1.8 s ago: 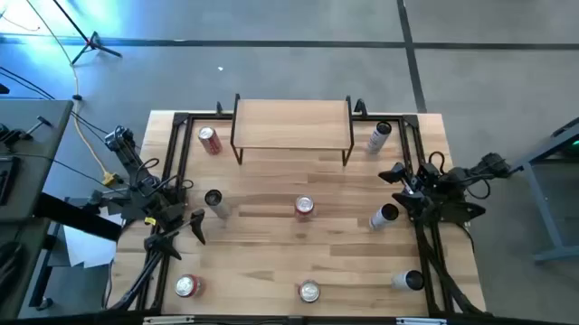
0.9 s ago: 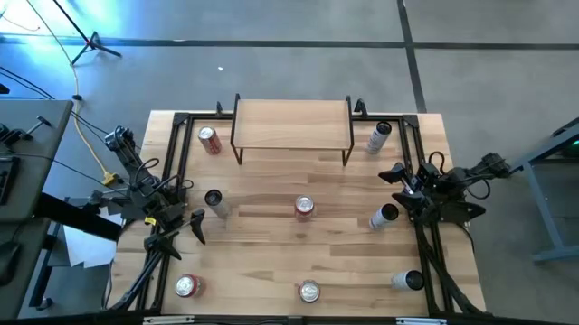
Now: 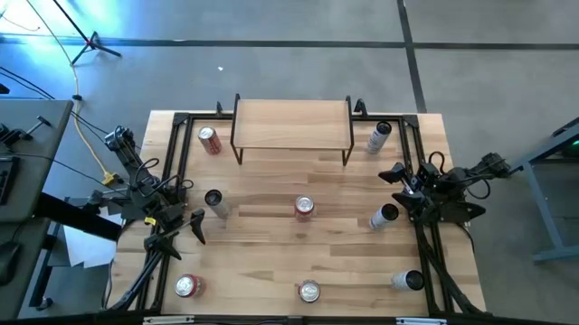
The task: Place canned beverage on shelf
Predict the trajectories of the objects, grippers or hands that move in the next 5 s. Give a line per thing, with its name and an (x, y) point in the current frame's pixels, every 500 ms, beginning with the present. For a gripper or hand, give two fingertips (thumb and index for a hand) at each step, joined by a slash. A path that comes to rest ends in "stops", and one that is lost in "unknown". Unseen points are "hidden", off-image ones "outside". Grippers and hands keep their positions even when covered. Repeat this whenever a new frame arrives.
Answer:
robot's right gripper: (391, 195)/(377, 176) (391, 195)/(377, 176) (391, 195)/(377, 176) (391, 195)/(377, 176) (391, 195)/(377, 176) (391, 195)/(377, 176) (391, 196)/(377, 177) (393, 196)/(378, 179) (388, 192)/(380, 175) (386, 168)/(394, 155) (387, 141)/(406, 129)

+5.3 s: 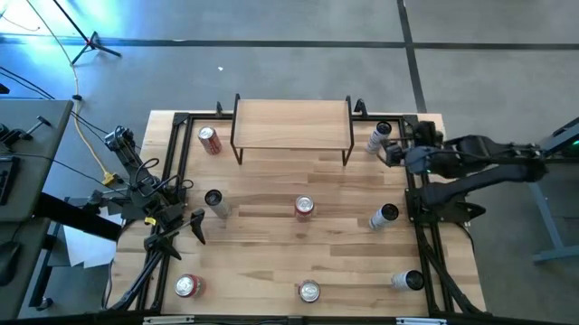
slim white can with black lid: (378, 137) (378, 137) (378, 137) (378, 137) (378, 137) (378, 137) (379, 139) (382, 147) (385, 156) (388, 163) (387, 168)
robot's right gripper: (381, 141)/(403, 134) (376, 140)/(399, 135) (372, 129)/(395, 125) (366, 131)/(389, 131) (373, 126)/(396, 128) (371, 132)/(394, 132) (376, 133)/(393, 132) (375, 132)/(389, 131) (384, 141)/(398, 138) (391, 158)/(403, 153) (391, 166)/(401, 157)

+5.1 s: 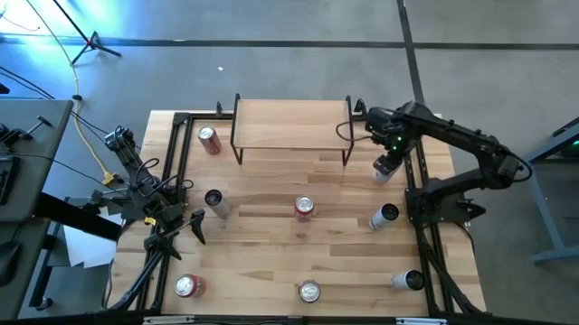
slim white can with black lid: (386, 169) (374, 174) (346, 176) (333, 181) stops
robot's right gripper: (390, 168)/(399, 158) (378, 172)/(387, 161) (343, 174)/(352, 162) (336, 184)/(345, 172) (336, 183)/(344, 171) (336, 185)/(344, 173) (331, 188)/(340, 176) (329, 185)/(342, 172) (328, 184)/(346, 172) (323, 181)/(345, 176) (321, 196)/(344, 193)

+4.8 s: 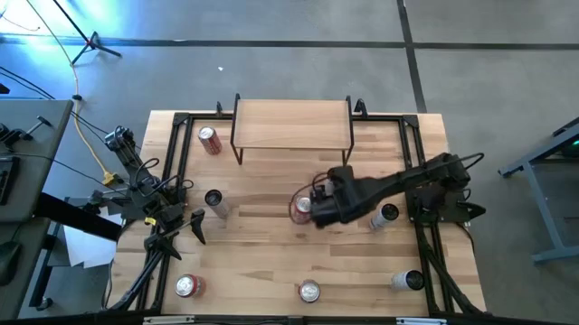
human hand: outside outside outside outside outside outside outside (543, 153)/(531, 162) (468, 92)/(463, 106) (451, 2)/(447, 5) outside
robot's right gripper: (323, 188)/(347, 186) (321, 195)/(345, 195) (321, 196)/(342, 199) (319, 194)/(341, 195) (316, 184)/(338, 185) (316, 181)/(337, 183) (315, 181)/(335, 183) (315, 179)/(336, 183) (314, 179)/(335, 183) (316, 176)/(339, 180) (316, 174)/(340, 177)

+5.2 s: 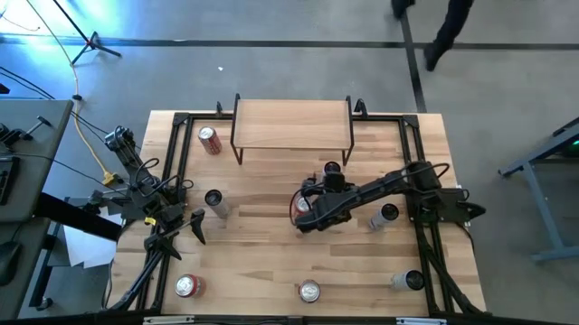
robot's right gripper: (317, 174)/(340, 177) (319, 173)/(341, 177) (322, 174)/(335, 176) (320, 175)/(339, 178) (318, 169)/(341, 172) (319, 164)/(343, 167) (320, 164)/(342, 168) (323, 165)/(337, 167) (323, 167)/(339, 169) (325, 166)/(340, 169) (328, 155)/(343, 157)

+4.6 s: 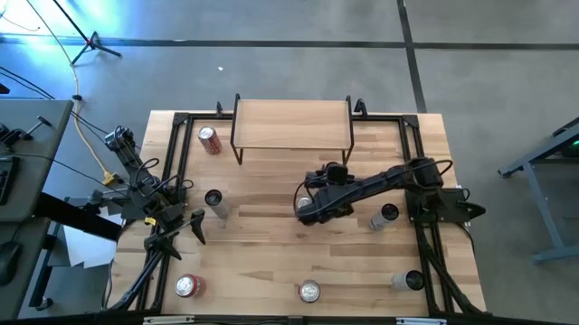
slim white can with black lid: (331, 177) (335, 164) (339, 142) (341, 130) (340, 119) (337, 112) (336, 107) (337, 103) stops
robot's right gripper: (326, 165)/(340, 167) (327, 151)/(342, 153) (328, 132)/(345, 132) (329, 121)/(346, 117) (329, 113)/(347, 111) (324, 105)/(341, 104) (323, 99)/(340, 98) (327, 91)/(343, 91) (325, 95)/(341, 95) (325, 93)/(341, 92) (323, 91)/(339, 89)

